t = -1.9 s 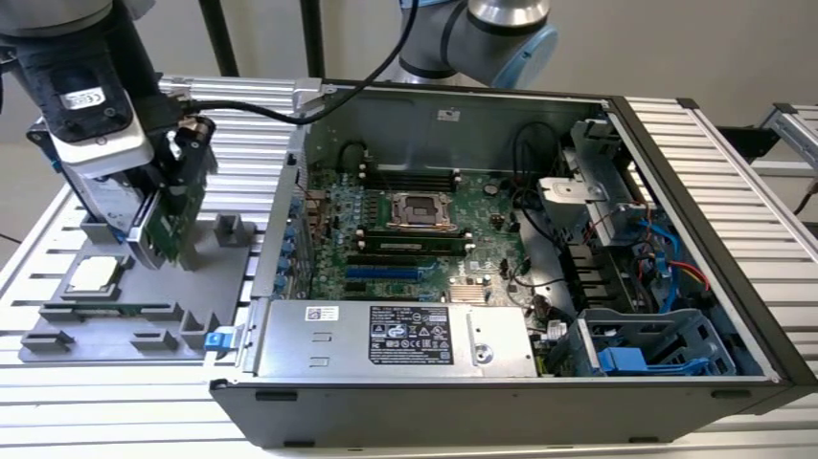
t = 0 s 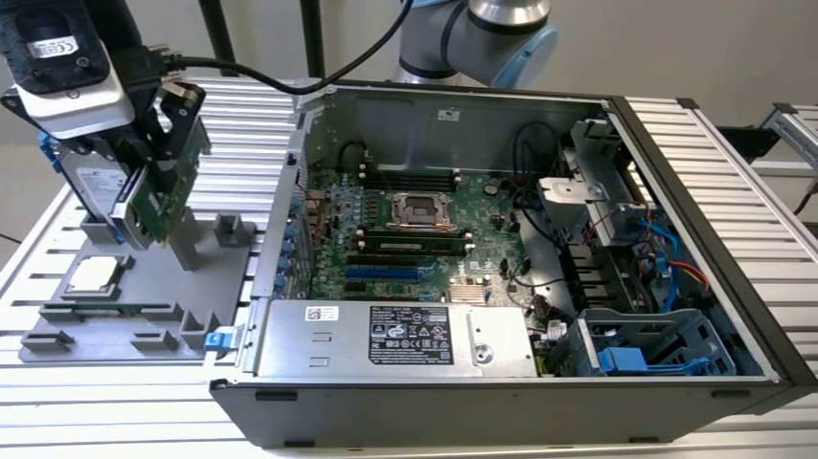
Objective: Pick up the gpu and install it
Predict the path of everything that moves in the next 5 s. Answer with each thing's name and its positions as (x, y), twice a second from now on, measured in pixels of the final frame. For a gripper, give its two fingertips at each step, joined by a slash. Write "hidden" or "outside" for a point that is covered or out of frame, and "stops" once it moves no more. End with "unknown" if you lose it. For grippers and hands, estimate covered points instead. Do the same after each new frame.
graphics card: (162, 184) (159, 175) (155, 167) (152, 161) (150, 157) (148, 156) (151, 156) (159, 156) (167, 156) (174, 157) (182, 157)
black two-finger gripper: (153, 168)/(165, 170) (149, 160)/(161, 161) (145, 152)/(157, 153) (142, 145)/(154, 147) (141, 142)/(152, 143) (140, 140)/(151, 142) (142, 140)/(154, 142) (150, 140)/(162, 142) (158, 140)/(170, 142) (166, 141)/(178, 142) (175, 142)/(186, 143)

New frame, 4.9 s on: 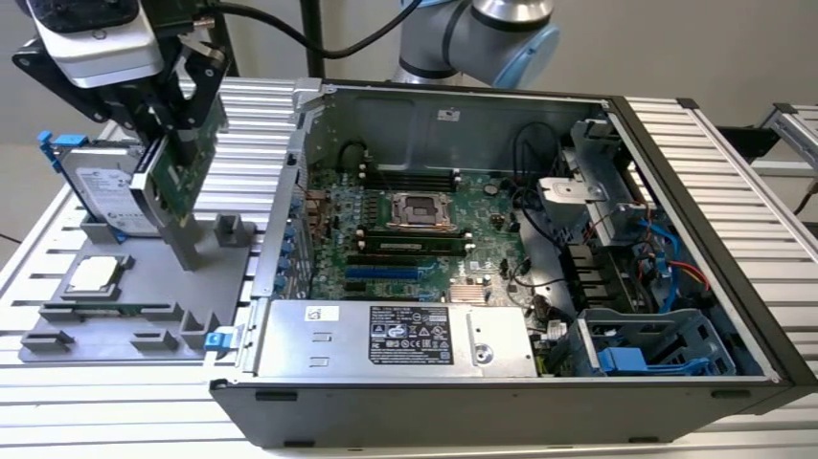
graphics card: (180, 157) (189, 157) (199, 157) (210, 157) (221, 157) (233, 158) (245, 158) (258, 158) (270, 158) (282, 158) (292, 158)
black two-finger gripper: (173, 142)/(184, 143) (183, 142)/(194, 143) (193, 142)/(204, 143) (204, 142)/(216, 143) (216, 142)/(228, 143) (229, 142)/(240, 144) (242, 143)/(253, 144) (254, 143)/(266, 144) (267, 143)/(278, 144) (278, 143)/(290, 144) (288, 143)/(300, 145)

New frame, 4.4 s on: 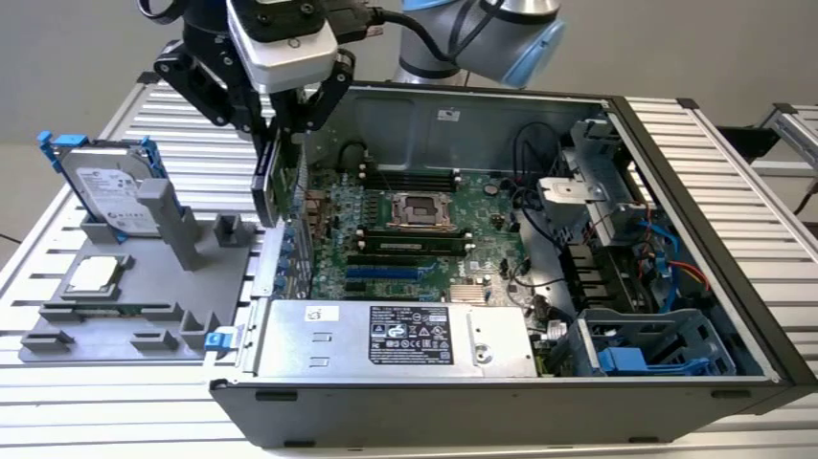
graphics card: (280, 158) (290, 158) (301, 158) (311, 158) (322, 158) (336, 159) (350, 159) (361, 159) (372, 159) (386, 159) (399, 159)
black two-finger gripper: (276, 143)/(288, 144) (286, 143)/(298, 144) (297, 144)/(308, 145) (307, 144)/(318, 145) (319, 144)/(330, 146) (332, 145)/(344, 146) (346, 145)/(358, 147) (357, 145)/(369, 147) (367, 145)/(379, 147) (381, 145)/(392, 147) (394, 146)/(406, 147)

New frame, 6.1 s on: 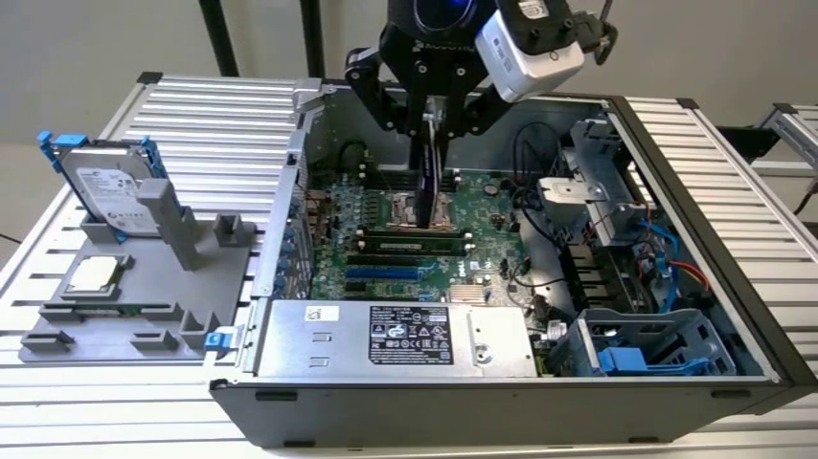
graphics card: (429, 161) (441, 161) (451, 161) (460, 161) (469, 162) (475, 162) stops
black two-finger gripper: (426, 147)/(437, 148) (437, 148)/(449, 149) (447, 148)/(459, 149) (457, 148)/(468, 150) (467, 149)/(478, 150) (474, 150)/(485, 151) stops

